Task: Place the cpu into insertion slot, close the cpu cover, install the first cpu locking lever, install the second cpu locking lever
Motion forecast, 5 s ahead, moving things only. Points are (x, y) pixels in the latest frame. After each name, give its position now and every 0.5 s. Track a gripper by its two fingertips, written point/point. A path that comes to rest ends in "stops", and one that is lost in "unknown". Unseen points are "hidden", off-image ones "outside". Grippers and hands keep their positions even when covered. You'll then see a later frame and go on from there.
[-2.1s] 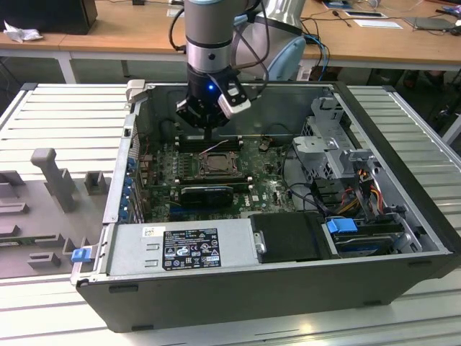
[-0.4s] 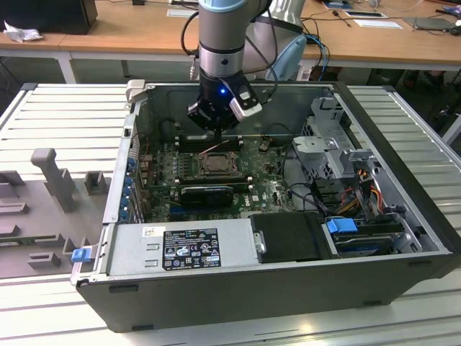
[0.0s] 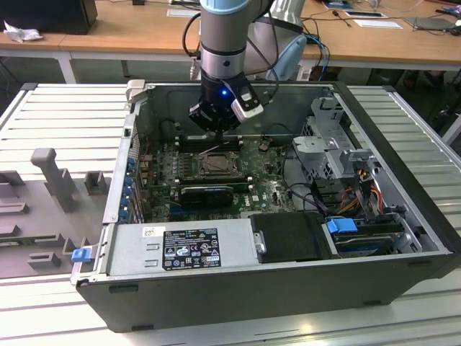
gripper: (219, 143)/(218, 144) (219, 144)/(219, 144) (219, 144)/(219, 144) (220, 144)/(219, 144) (222, 146)/(222, 146) (223, 147)/(222, 147) (223, 148)/(222, 148) stops

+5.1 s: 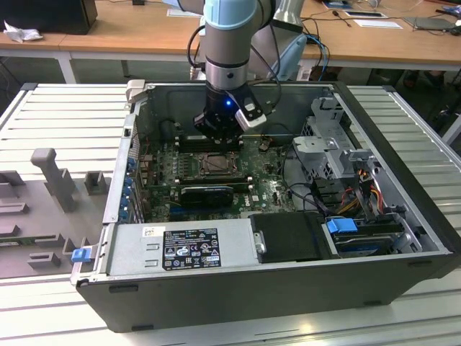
gripper: (223, 151)/(223, 151) (223, 146)/(223, 146) (223, 147)/(223, 147) (223, 147)/(223, 147) (224, 147)/(223, 147) (224, 145)/(223, 145) (224, 141)/(224, 141) (224, 142)/(224, 142) (225, 146)/(225, 146) (226, 152)/(226, 152) (226, 158)/(226, 158)

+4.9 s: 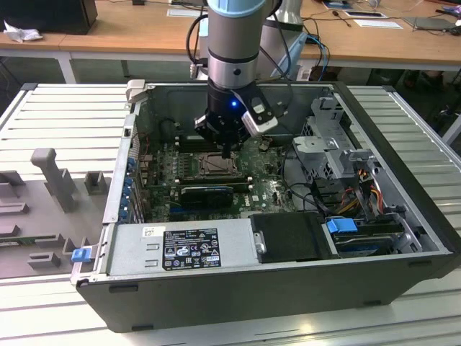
gripper: (226, 157)/(226, 157) (225, 161)/(225, 161) (225, 166)/(225, 166) (219, 168)/(218, 168) (209, 170)/(209, 170) (207, 174)/(207, 174) (206, 176)/(206, 176) (205, 176)/(205, 176) (203, 177)/(203, 177) (200, 174)/(199, 174) (199, 173)/(199, 173)

